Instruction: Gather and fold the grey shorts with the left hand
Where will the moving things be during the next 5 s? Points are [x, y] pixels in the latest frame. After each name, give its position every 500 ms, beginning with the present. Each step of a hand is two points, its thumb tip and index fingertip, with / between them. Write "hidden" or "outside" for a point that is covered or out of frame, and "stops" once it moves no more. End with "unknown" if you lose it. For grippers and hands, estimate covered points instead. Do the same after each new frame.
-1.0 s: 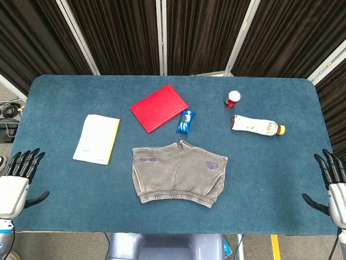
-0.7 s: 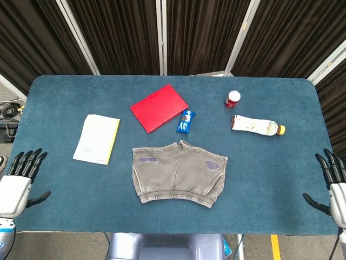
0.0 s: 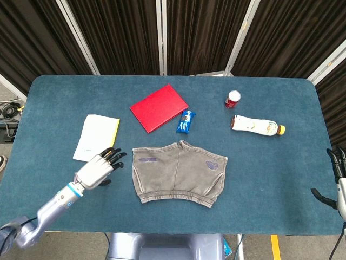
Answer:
grey shorts: [179, 173] [179, 173] [179, 173] [179, 173] [179, 173] [180, 173] [174, 173] [149, 175] [122, 176] [117, 176] [129, 178]
left robot hand: [110, 181]/[123, 165] [122, 188]/[137, 175] [132, 188]/[148, 177] [136, 188]/[150, 178] [139, 185]/[150, 177] [144, 182]/[148, 179] [138, 180]/[141, 178] [112, 180]/[116, 179] [84, 180]/[87, 178] [91, 181]/[95, 179] [126, 192]/[130, 192]
right robot hand: [311, 189]/[328, 149] [315, 187]/[332, 147] [316, 187]/[333, 148] [316, 187]/[333, 148] [316, 187]/[334, 148] [317, 187]/[334, 148] [316, 188]/[335, 149] [314, 189]/[331, 150] [311, 191]/[327, 151] [314, 190]/[332, 150] [321, 189]/[343, 151]

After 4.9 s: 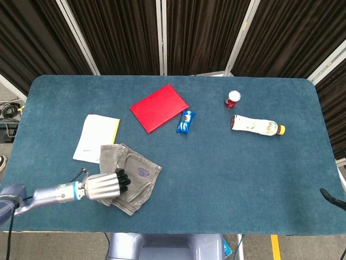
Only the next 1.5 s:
left robot hand: [122, 190]/[126, 189] [142, 201]/[146, 202] [146, 205]/[165, 203] [147, 187]/[165, 170]

